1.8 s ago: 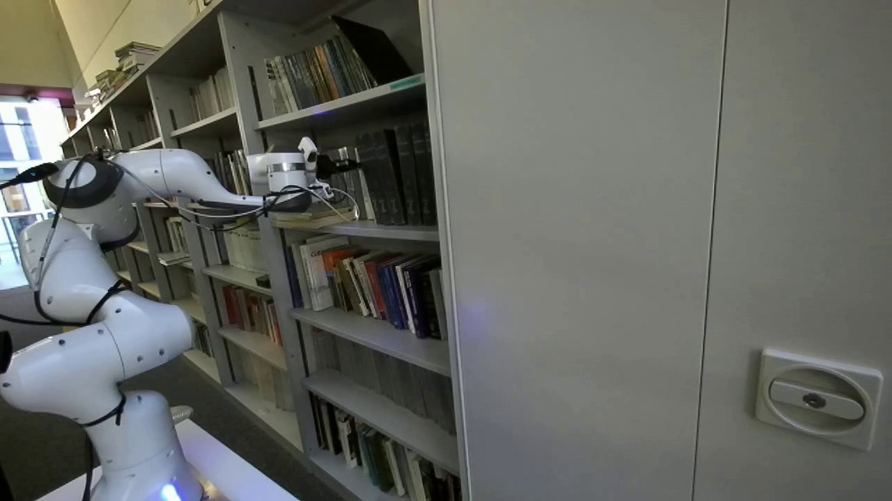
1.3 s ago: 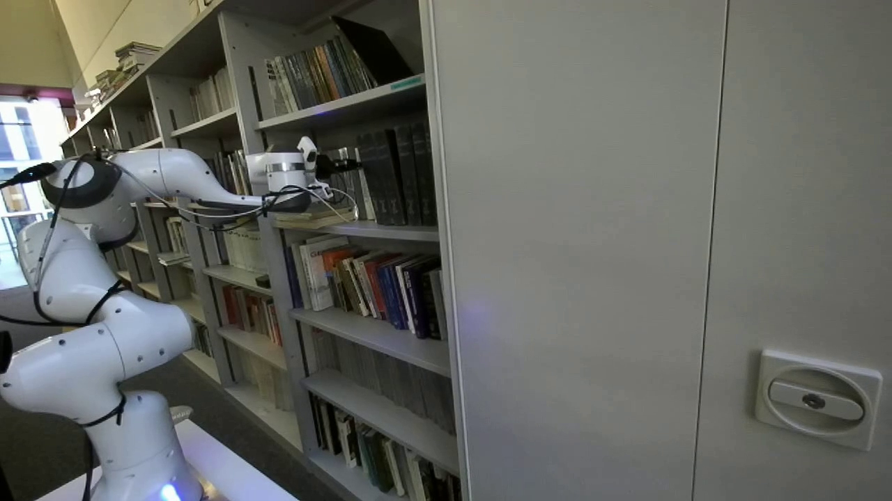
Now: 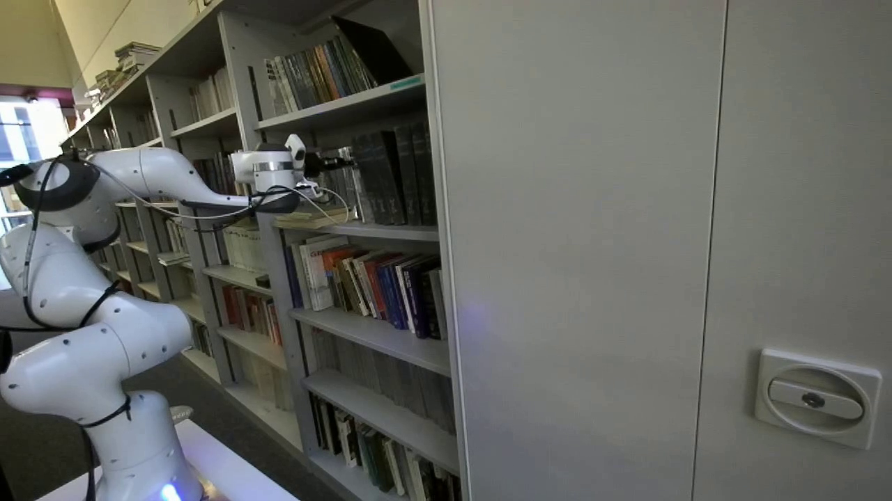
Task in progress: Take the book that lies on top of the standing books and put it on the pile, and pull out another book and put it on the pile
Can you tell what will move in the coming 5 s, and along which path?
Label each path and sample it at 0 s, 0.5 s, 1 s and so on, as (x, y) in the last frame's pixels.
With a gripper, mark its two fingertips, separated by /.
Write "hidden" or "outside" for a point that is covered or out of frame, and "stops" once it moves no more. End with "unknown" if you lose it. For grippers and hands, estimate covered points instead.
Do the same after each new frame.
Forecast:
thin white booklet: (358, 182) (356, 175) (348, 163) (339, 153) (337, 154) (337, 153) (336, 151) (332, 147) (321, 138) (301, 126) (278, 101)
gripper: (353, 163)/(352, 163) (344, 154)/(343, 154) (332, 139)/(331, 140) (317, 128)/(316, 129) (316, 131)/(316, 133) (313, 136)/(313, 138) (310, 136)/(310, 138) (305, 122)/(306, 124) (288, 110)/(289, 112) (268, 97)/(268, 99) (236, 77)/(237, 80)

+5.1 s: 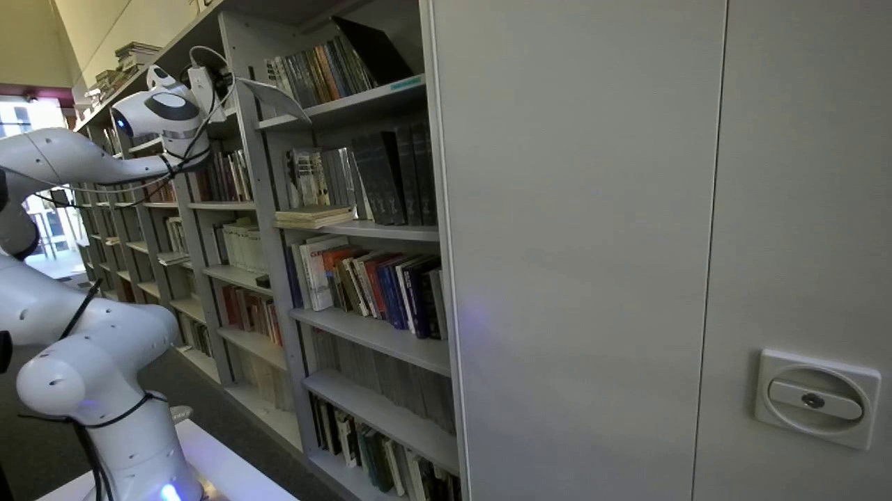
thin white booklet: (275, 97) (265, 85) (265, 85) (262, 86) (265, 90) (275, 100) (294, 125) (296, 144) (295, 151) (291, 154) (284, 153)
gripper: (231, 75)/(233, 77) (220, 65)/(221, 67) (220, 65)/(222, 67) (218, 65)/(219, 67) (206, 57)/(208, 60) (236, 95)/(238, 97) (258, 116)/(259, 119) (259, 133)/(260, 135) (259, 139)/(260, 142) (254, 144)/(254, 146) (245, 139)/(246, 141)

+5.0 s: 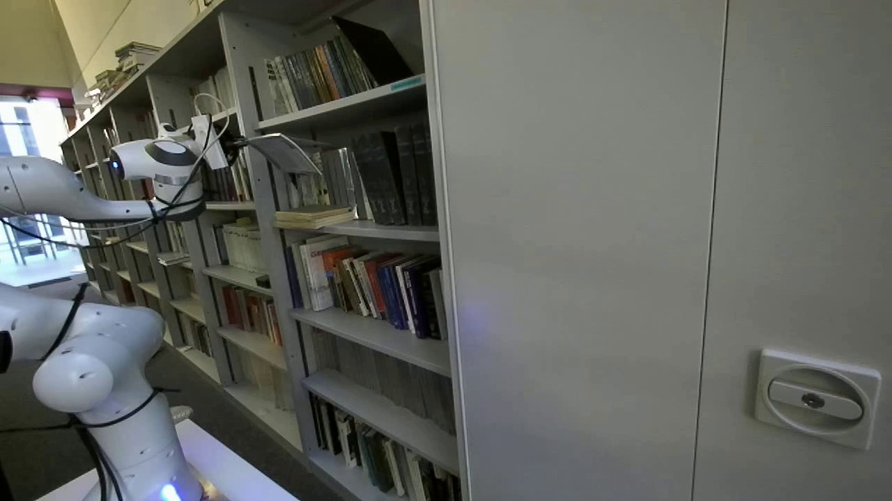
thin white booklet: (284, 153) (286, 151) (289, 155) (295, 167) (301, 176) (308, 183) (315, 189) (315, 195) (313, 202) (312, 205) (311, 209)
gripper: (245, 139)/(246, 141) (245, 138)/(246, 140) (254, 149)/(255, 151) (262, 161)/(263, 163) (268, 172)/(269, 174) (283, 179)/(284, 180) (287, 181)/(288, 182) (285, 190)/(285, 192) (283, 198)/(283, 200) (281, 202)/(281, 204) (282, 210)/(282, 212)

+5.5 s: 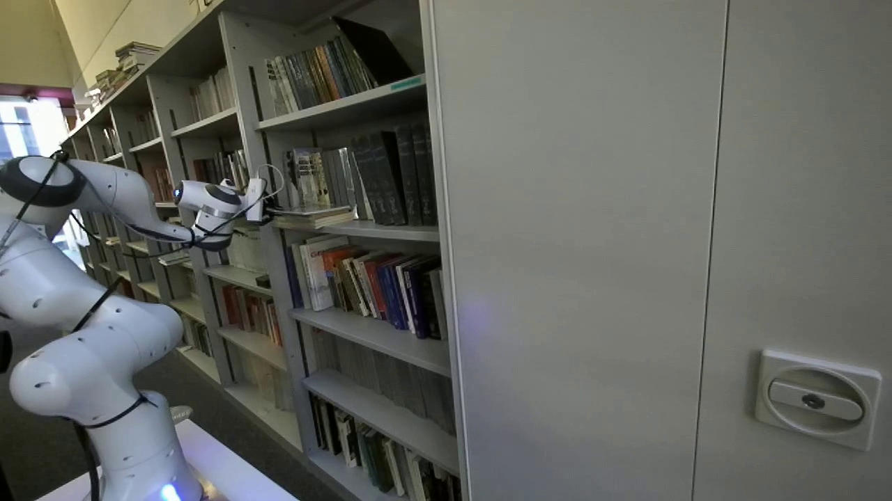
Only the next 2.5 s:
gripper: (283, 209)/(283, 213) (282, 199)/(281, 217) (274, 187)/(272, 211) (266, 200)/(254, 222) (263, 222)/(242, 240) (260, 240)/(232, 251)

